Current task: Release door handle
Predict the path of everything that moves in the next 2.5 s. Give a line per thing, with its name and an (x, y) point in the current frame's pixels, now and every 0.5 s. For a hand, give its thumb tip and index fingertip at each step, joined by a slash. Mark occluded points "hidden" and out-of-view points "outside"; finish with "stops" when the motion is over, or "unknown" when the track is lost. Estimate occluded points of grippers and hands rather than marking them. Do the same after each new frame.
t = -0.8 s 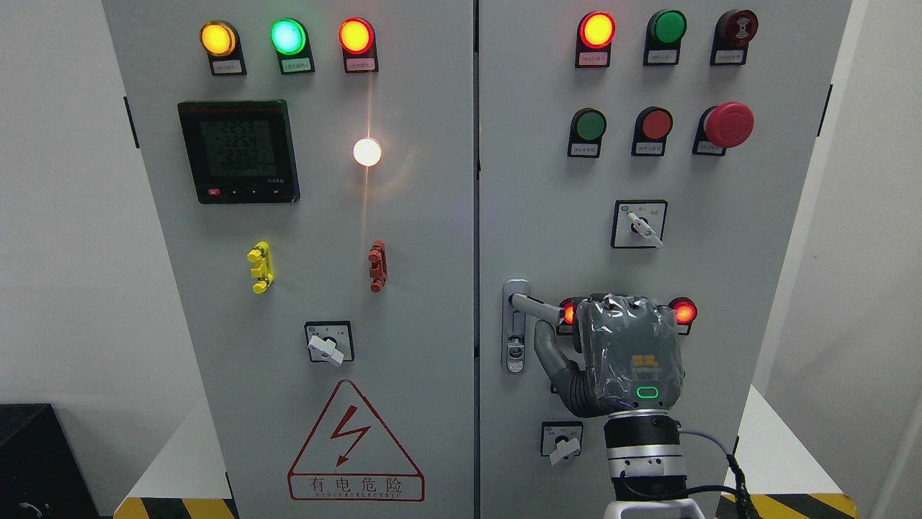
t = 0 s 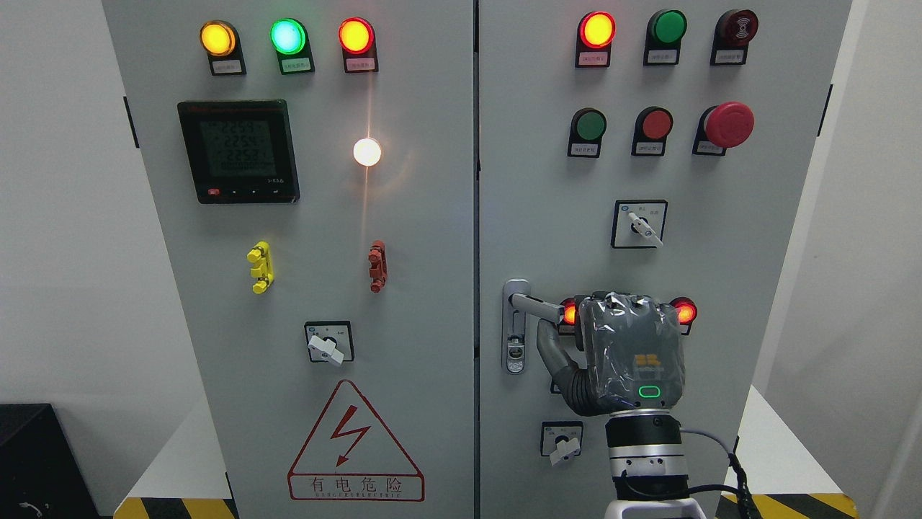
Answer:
grey five-fingered robot hand: (543, 323)/(581, 303) (545, 324)/(581, 306) (547, 339)/(582, 317) (569, 365)/(601, 318) (590, 392)/(620, 319) (611, 418)/(639, 320)

